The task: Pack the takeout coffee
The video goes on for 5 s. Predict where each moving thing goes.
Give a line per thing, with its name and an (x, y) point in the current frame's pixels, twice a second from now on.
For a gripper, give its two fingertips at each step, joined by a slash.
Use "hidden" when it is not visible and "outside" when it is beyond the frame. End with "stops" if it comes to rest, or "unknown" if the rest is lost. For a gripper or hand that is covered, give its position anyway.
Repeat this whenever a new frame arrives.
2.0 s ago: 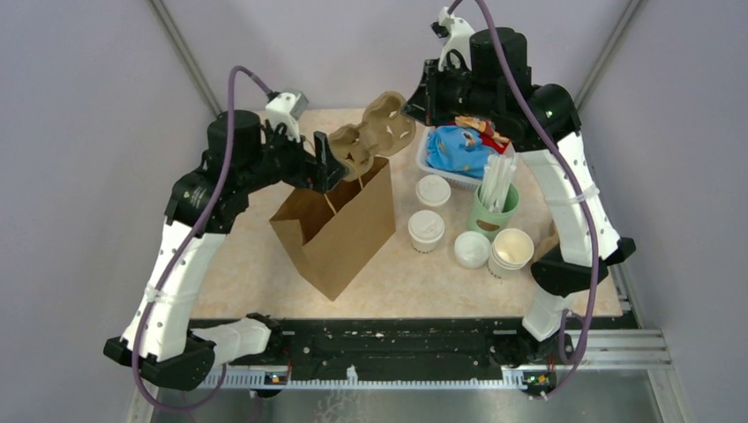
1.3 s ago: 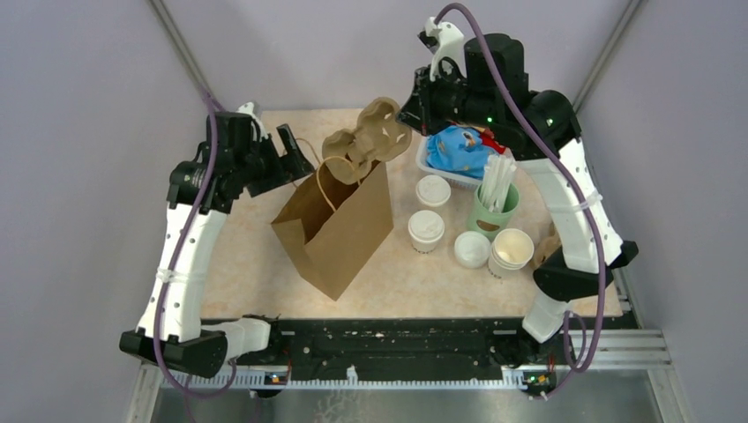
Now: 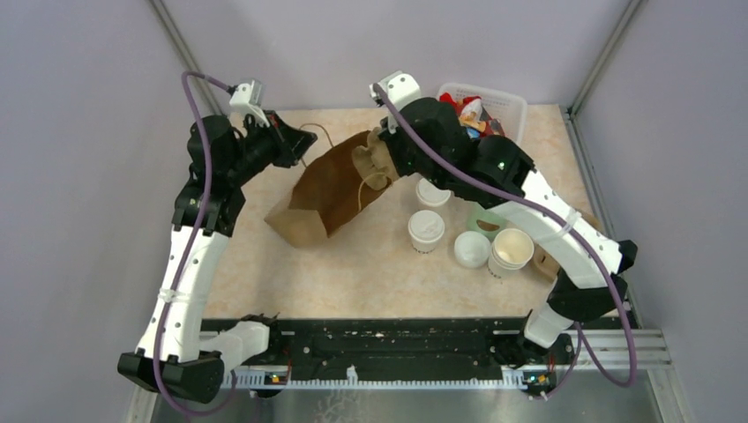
brown paper bag: (332, 188) (320, 210) (320, 206) (324, 206) (330, 219) (332, 223) (330, 219) stops
cardboard cup carrier: (375, 159) (330, 200) (320, 207) (323, 209) (332, 220) (339, 223) (345, 211) (348, 205) (345, 207) (345, 208) (335, 217)
robot's left gripper: (314, 134)/(314, 134) (316, 143)/(316, 143) (322, 144)/(322, 144) (325, 148)/(325, 148) (336, 161)/(336, 161) (333, 172)/(333, 172) (335, 164)/(335, 164) (333, 156)/(333, 156) (338, 159)/(338, 159) stops
robot's right gripper: (392, 145)/(393, 145) (343, 189)/(344, 189) (347, 182)/(347, 181) (348, 183)/(348, 183) (352, 197)/(352, 197) (359, 202)/(360, 202) (370, 176)/(370, 175) (374, 174)/(374, 174) (368, 176)/(368, 176) (366, 177)/(367, 177) (387, 152)/(412, 149)

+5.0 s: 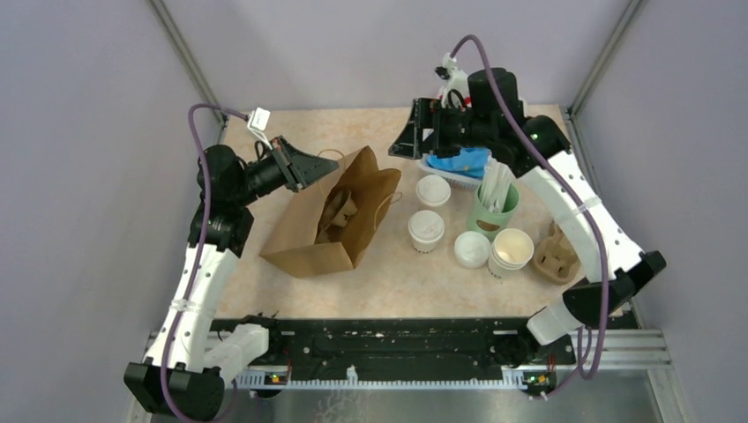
brown paper bag: (332, 216) (331, 216) (322, 215) (319, 195) (320, 182) (312, 172) (286, 161) (306, 180) (323, 174) (345, 163) (309, 162)
cardboard cup carrier: (334, 217) (334, 217) (327, 216) (327, 205) (336, 193) (323, 188) (288, 163) (312, 180) (334, 180) (358, 163) (319, 171)
robot's left gripper: (336, 162)/(336, 162) (334, 163)/(334, 163) (318, 164)/(318, 164) (284, 174)/(310, 157) (285, 198)/(311, 186) (285, 179)/(285, 179) (261, 175)/(261, 175) (285, 194)/(285, 194) (294, 181)/(294, 181) (297, 172)/(297, 172) (286, 163)/(286, 163)
robot's right gripper: (390, 151)/(416, 149) (370, 201)/(400, 206) (370, 206)/(370, 206) (358, 173)/(358, 173) (351, 170)/(352, 170) (346, 168)/(347, 168) (323, 125)/(324, 125) (344, 155)/(345, 155) (358, 166)/(381, 158) (344, 138)/(376, 119) (329, 163)/(362, 146)

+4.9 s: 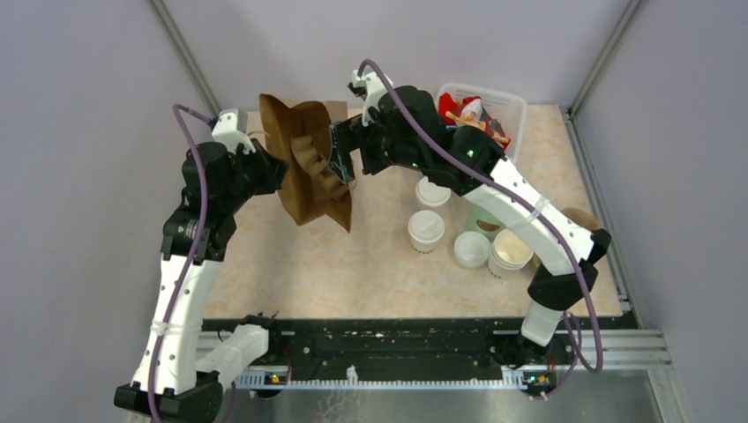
brown paper bag: (309, 160) (310, 171) (312, 176) (315, 175) (316, 174) (316, 174) (317, 175) (314, 178) stops
cardboard cup carrier: (319, 169) (318, 181) (317, 188) (316, 188) stops
robot's left gripper: (286, 163)/(286, 163) (288, 175)/(288, 175) (291, 177)/(291, 177) (292, 177)/(292, 177) (291, 176)/(291, 176) (291, 175)/(291, 175) (292, 177)/(292, 177) (292, 178)/(292, 178) (292, 183)/(292, 183) stops
robot's right gripper: (329, 164)/(362, 147) (327, 150)/(356, 143) (306, 133)/(328, 125) (299, 179)/(307, 175) (325, 175)/(335, 168) (299, 202)/(313, 182) (304, 196)/(319, 178) (297, 191)/(312, 174) (306, 178)/(307, 177) (305, 193)/(318, 177) (303, 189)/(315, 177)

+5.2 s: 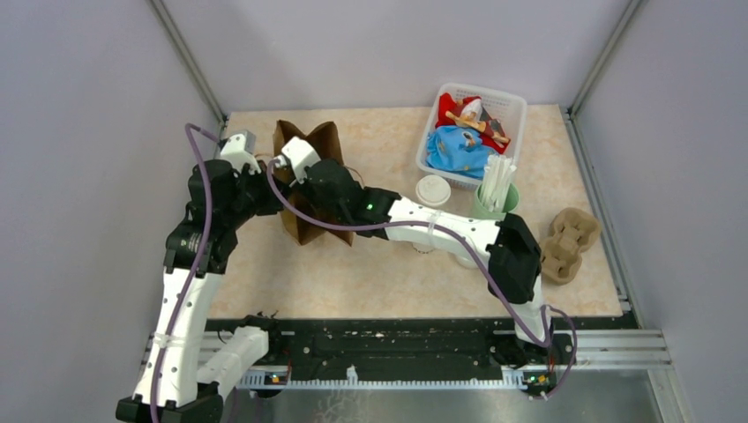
brown paper bag: (314, 182) (315, 183) (315, 183) (313, 182) (308, 178) (307, 177) (307, 177) (304, 177) stops
cardboard cup carrier: (316, 194) (315, 194) (314, 195) (313, 194) (311, 191) (308, 190) (310, 187) (308, 182) (297, 183) (304, 175) (311, 181)
robot's left gripper: (292, 187)/(292, 187) (293, 192)/(293, 192) (294, 191)/(294, 191) (294, 191)/(294, 191) (285, 187)/(285, 187) (287, 185)/(287, 185) (286, 183)/(286, 183) (289, 205)/(289, 205) (276, 195)/(276, 195) (275, 193)/(275, 193) (277, 189)/(277, 189)
robot's right gripper: (306, 178)/(308, 177) (301, 183)/(313, 170) (312, 173)/(330, 163) (304, 181)/(326, 172) (305, 152)/(342, 137) (336, 176)/(374, 160) (338, 173)/(339, 173) (339, 164)/(339, 164) (337, 171)/(337, 171) (339, 156)/(339, 156) (338, 175)/(339, 175)

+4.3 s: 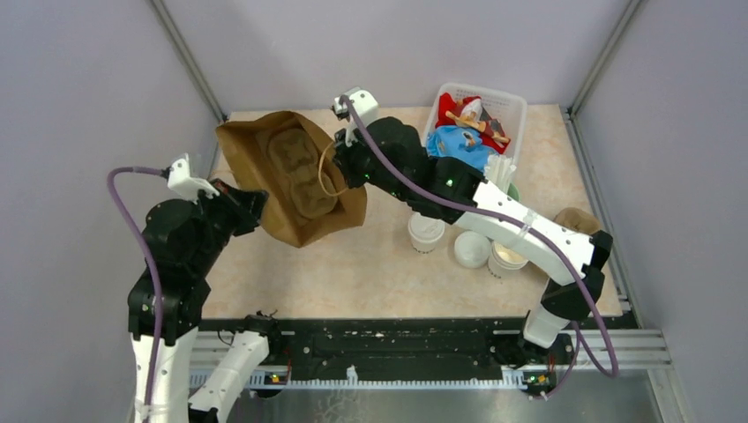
brown paper bag: (293, 176) (298, 179) (303, 182) (308, 185) (326, 213) (335, 230) (331, 227) (329, 220) (314, 214) stops
cardboard cup carrier: (302, 173) (309, 179) (315, 185) (322, 190) (334, 224) (341, 245) (339, 242) (339, 234) (318, 224) (311, 221) (311, 223)
robot's left gripper: (265, 191)/(265, 191) (283, 197)/(283, 197) (269, 177)/(269, 177) (271, 203)/(284, 196) (210, 170)/(247, 155) (268, 193)/(302, 189) (279, 190)/(293, 190) (279, 186)/(279, 186) (261, 185)/(261, 185) stops
robot's right gripper: (334, 158)/(334, 158) (341, 175)/(341, 175) (335, 164)/(336, 164) (339, 170)/(340, 170) (347, 192)/(347, 192) (346, 196)/(346, 196) (345, 199)/(345, 198) (339, 197)/(352, 184) (410, 200)/(442, 180) (418, 236)/(449, 219) (416, 233)/(446, 215)

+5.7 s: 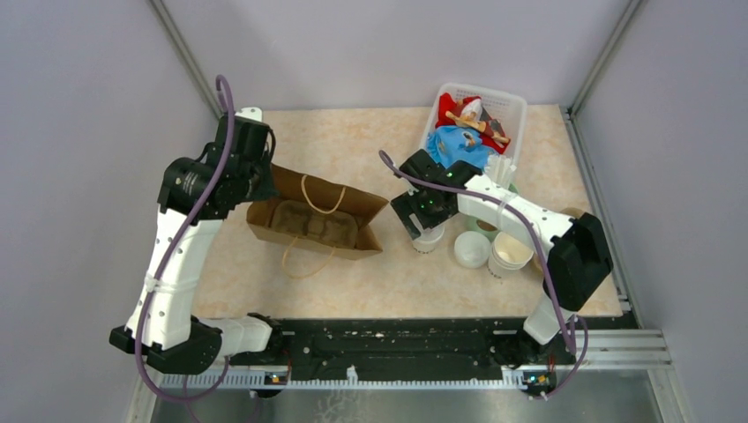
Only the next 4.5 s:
brown paper bag: (317, 215) (317, 215) (318, 215) (318, 215) (320, 215) (319, 211) (316, 202) (313, 193) (311, 202) (307, 198)
cardboard cup carrier: (314, 224) (315, 224) (316, 223) (317, 223) (318, 223) (317, 220) (313, 213) (309, 207) (307, 204) (305, 196)
white lidded coffee cup: (425, 230) (426, 229) (426, 208) (386, 204) (333, 210) (313, 200) (314, 196) (316, 191) (314, 202) (316, 206)
robot's left gripper: (262, 187)/(262, 187) (263, 186)/(263, 186) (263, 186)/(263, 186) (267, 185)/(267, 185) (268, 185)/(268, 185) (269, 187)/(269, 187) (273, 181)/(273, 181) (277, 176)/(277, 176) (281, 178)/(281, 178) (285, 176)/(285, 176)
robot's right gripper: (415, 235)/(441, 218) (416, 232)/(439, 218) (424, 222)/(447, 208) (424, 185)/(444, 161) (326, 235)/(339, 204) (329, 203)/(351, 174) (339, 205)/(358, 172) (321, 203)/(346, 176) (306, 202)/(333, 182) (315, 223)/(333, 196)

